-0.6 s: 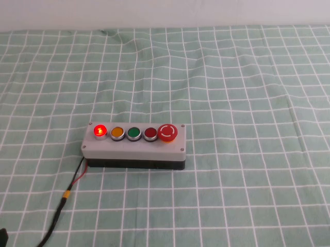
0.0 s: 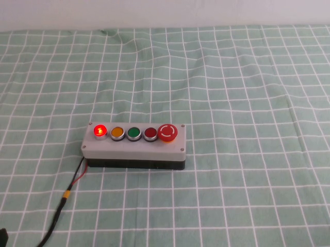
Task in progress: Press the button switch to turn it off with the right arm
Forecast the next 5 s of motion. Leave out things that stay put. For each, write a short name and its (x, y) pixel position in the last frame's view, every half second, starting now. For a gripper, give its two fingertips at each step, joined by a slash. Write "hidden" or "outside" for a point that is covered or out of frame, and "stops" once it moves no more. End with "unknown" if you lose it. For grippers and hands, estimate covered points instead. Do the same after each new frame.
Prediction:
right gripper: outside outside outside outside outside outside outside outside outside (81, 120)/(88, 127) (95, 75)/(103, 83)

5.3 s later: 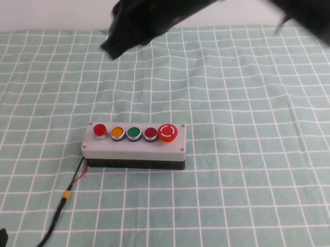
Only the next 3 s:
right gripper: (103, 47)/(112, 57) (201, 64)/(211, 79) (285, 152)/(290, 169) outside outside outside outside

